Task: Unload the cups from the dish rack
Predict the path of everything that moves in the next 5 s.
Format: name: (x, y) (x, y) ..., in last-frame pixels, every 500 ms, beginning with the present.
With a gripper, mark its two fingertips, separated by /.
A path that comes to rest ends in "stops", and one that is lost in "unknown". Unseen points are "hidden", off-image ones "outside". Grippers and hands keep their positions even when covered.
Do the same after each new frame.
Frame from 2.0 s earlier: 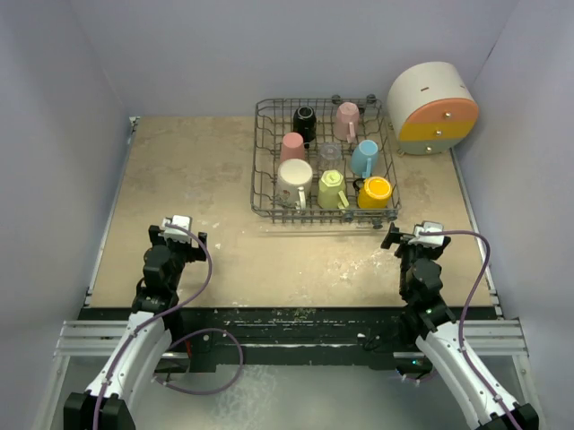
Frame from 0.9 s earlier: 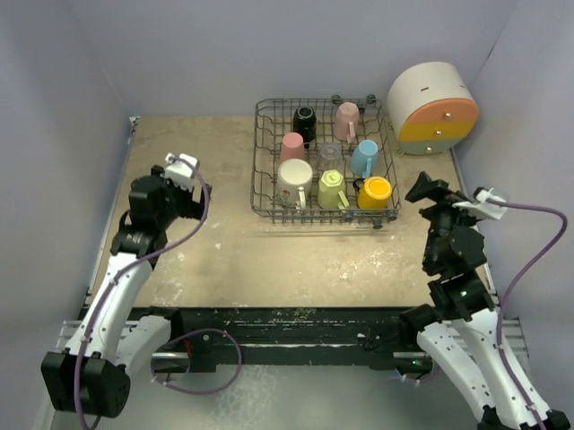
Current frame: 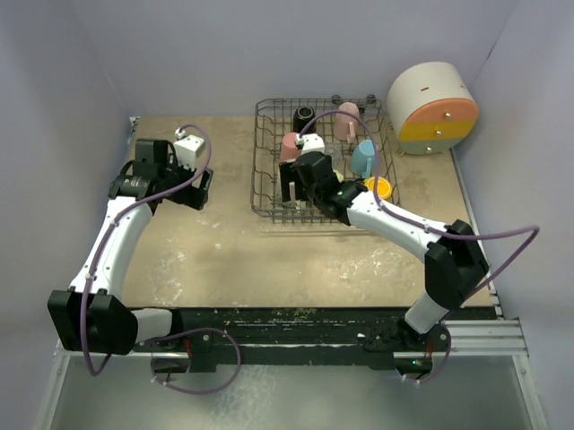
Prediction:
cream floral mug with green interior: (294, 183) (294, 183) (294, 183) (294, 180) (293, 170) (269, 169) (252, 180) (248, 178) (237, 183) (233, 185) (214, 183)
robot's left gripper: (178, 187)/(207, 199) (182, 187)/(209, 201) (187, 190)/(213, 205) (191, 190)/(216, 205) (192, 189)/(216, 207) (198, 180)/(220, 207) (209, 177)/(226, 213) (204, 157)/(224, 192) (212, 158)/(224, 180) (219, 168)/(220, 171) (192, 179)/(194, 180)
robot's right gripper: (286, 186)/(314, 181) (286, 202)/(307, 198) (291, 197)/(304, 195) (297, 197)/(301, 196) (299, 181)/(303, 180) (277, 175)/(281, 175) (259, 199)/(260, 201) (259, 196)/(258, 199) (247, 204)/(246, 207) (248, 193)/(243, 209) (296, 156)/(311, 170)

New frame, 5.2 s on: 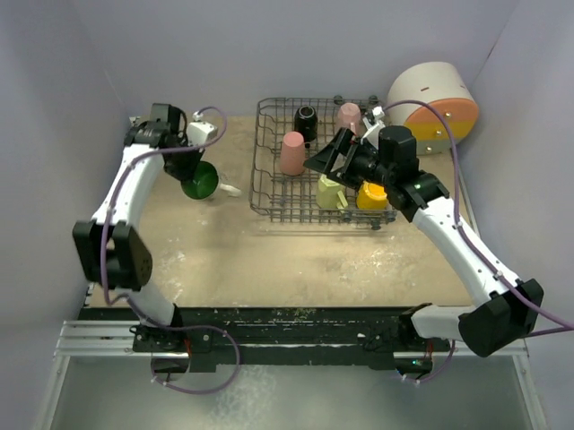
cream floral mug with green interior: (205, 182) (217, 163) (219, 155) (219, 148) stops
light green faceted mug: (332, 190) (332, 190) (332, 190) (332, 190) (332, 190) (332, 190) (332, 190) (323, 177) (298, 167) (267, 184) (245, 186)
robot's left gripper: (190, 179)/(192, 180) (201, 156)/(202, 157) (202, 154)/(204, 155) (196, 136)/(209, 142) (189, 112)/(214, 123) (179, 127)/(209, 141) (185, 151)/(214, 165) (203, 184)/(223, 204) (210, 181)/(226, 210) (215, 166)/(228, 200) (219, 167)/(227, 186)
robot's right gripper: (306, 163)/(327, 174) (318, 177)/(345, 183) (327, 180)/(356, 185) (328, 192)/(357, 194) (330, 197)/(354, 197) (328, 201)/(344, 199) (330, 202)/(334, 202) (323, 191)/(326, 191) (297, 173)/(300, 173) (272, 200)/(273, 201) (248, 206)/(248, 208)

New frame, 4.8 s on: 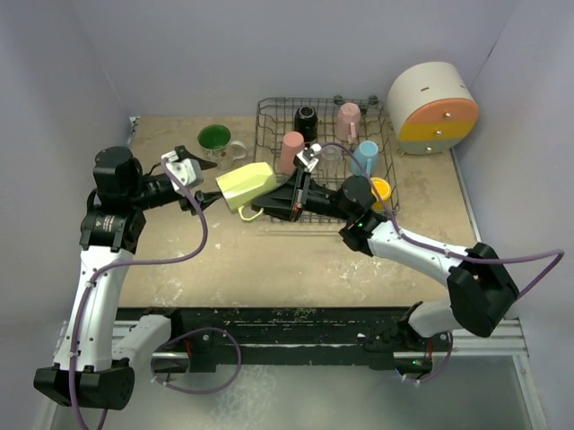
light green faceted mug: (247, 187) (242, 185) (205, 184) (172, 181) (176, 165) (176, 161) stops
robot's left gripper: (218, 165)/(228, 190) (222, 170)/(222, 170) (197, 174)/(197, 174) (159, 176)/(159, 177) (161, 160)/(162, 160) (159, 150)/(174, 155) (146, 126)/(171, 136) (150, 134)/(175, 144) (150, 135)/(176, 146) (149, 135)/(175, 145) (146, 131)/(172, 143)
robot's right gripper: (253, 202)/(252, 204) (244, 198)/(243, 202) (282, 160)/(294, 172) (328, 181)/(359, 187) (350, 187)/(382, 194) (353, 198)/(384, 205) (351, 170)/(380, 171) (349, 179)/(371, 175) (352, 183)/(366, 178) stops

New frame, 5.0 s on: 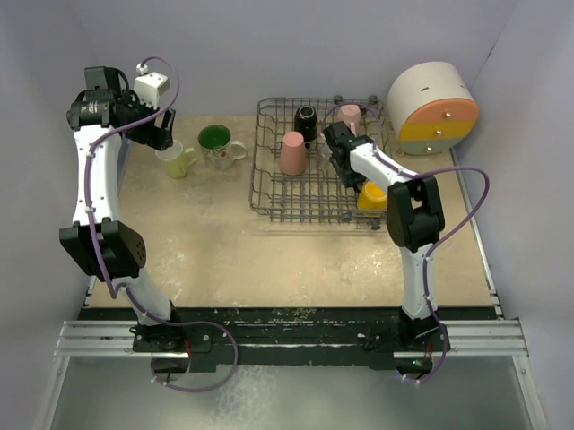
yellow mug with black handle: (373, 196) (372, 195) (372, 194) (371, 193) (371, 193) (371, 193) (372, 196) (359, 191) (329, 179) (299, 168) (275, 167)
robot's left gripper: (146, 131)/(172, 143) (145, 131)/(171, 143) (145, 130)/(172, 142) (146, 128)/(173, 141) (145, 130)/(172, 142) (145, 130)/(172, 143) (145, 131)/(172, 144) (146, 131)/(173, 144) (158, 136)/(182, 149) (181, 146)/(200, 157) (221, 165)/(235, 166)
robot's right gripper: (354, 185)/(362, 180) (352, 182)/(355, 180) (350, 165)/(350, 164) (347, 161)/(358, 157) (344, 179)/(360, 172) (349, 179)/(363, 173) (360, 185)/(362, 184) (353, 170)/(355, 169) (333, 137)/(336, 137) (305, 145)/(307, 145) (261, 149)/(262, 148)

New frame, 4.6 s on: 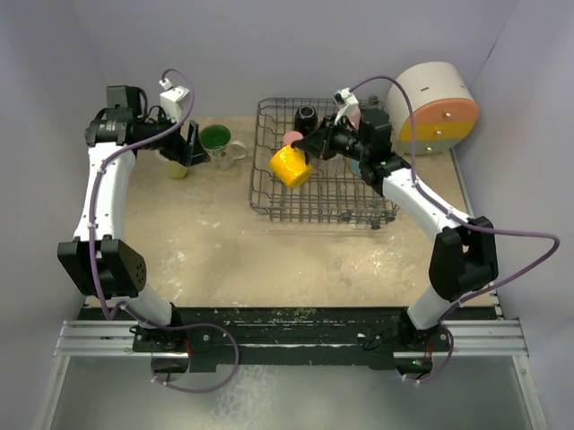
yellow mug with black handle: (291, 166) (271, 168) (251, 170) (242, 173) (210, 165) (205, 187) (218, 185) (223, 189) stops
robot's left gripper: (191, 147)/(210, 157) (226, 171)/(238, 169) (236, 176)/(240, 168) (238, 178)/(239, 177) (201, 161)/(201, 161) (192, 183)/(192, 183) (206, 177)/(207, 177) (212, 183)/(213, 183) (201, 169)/(216, 176) (160, 126)/(191, 141) (178, 148)/(204, 161)
robot's right gripper: (296, 143)/(298, 143) (260, 147)/(262, 145) (255, 147)/(257, 146) (242, 151)/(243, 150) (249, 155)/(262, 144) (292, 149)/(315, 146) (315, 152)/(340, 153) (319, 155)/(347, 156) (331, 160)/(362, 161) (357, 163)/(385, 165) (355, 170)/(375, 171)

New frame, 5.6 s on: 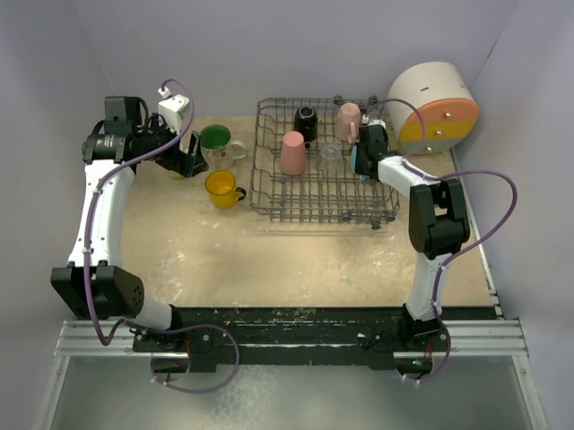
light blue mug: (364, 160) (362, 140) (325, 139) (280, 163) (259, 168) (243, 168) (228, 166) (184, 177) (167, 186) (176, 187) (185, 189)
robot's left gripper: (183, 153)/(208, 166) (189, 159)/(211, 175) (203, 164)/(219, 188) (213, 148)/(229, 175) (222, 140)/(234, 163) (230, 153)/(233, 160) (225, 155)/(225, 156) (162, 168)/(162, 169) (158, 193)/(158, 193) (168, 193)/(169, 193) (166, 186)/(175, 186)
robot's right gripper: (363, 168)/(367, 168) (363, 153)/(367, 153) (326, 150)/(329, 151) (281, 182)/(281, 184) (261, 180)/(260, 182) (248, 180)/(246, 183) (251, 166)/(243, 188) (303, 146)/(316, 161) (309, 160)/(331, 169) (312, 168)/(336, 175) (311, 157)/(339, 162)

